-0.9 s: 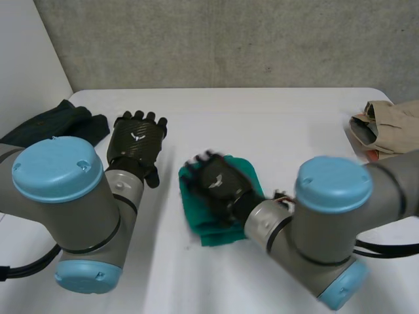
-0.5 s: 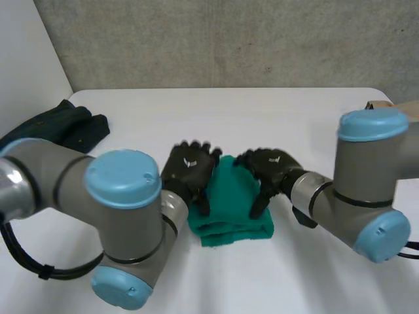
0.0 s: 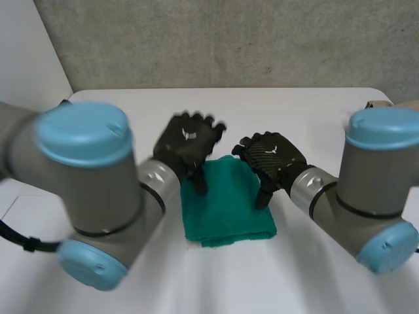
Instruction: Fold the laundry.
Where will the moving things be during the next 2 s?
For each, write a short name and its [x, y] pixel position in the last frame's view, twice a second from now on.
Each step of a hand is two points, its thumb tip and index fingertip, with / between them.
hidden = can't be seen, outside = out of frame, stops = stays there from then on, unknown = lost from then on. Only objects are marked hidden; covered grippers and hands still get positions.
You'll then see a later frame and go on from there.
green towel: [226, 201] [226, 201] [219, 192] [250, 179] [320, 103]
left robot hand: [202, 193]/[223, 126] [202, 175]/[232, 102] [205, 178]/[236, 104] [217, 184]/[255, 108] [222, 185]/[261, 107]
right robot hand: [260, 208]/[234, 152] [246, 248]/[219, 194] [240, 222]/[214, 170] [273, 196]/[251, 159] [343, 98]/[328, 67]

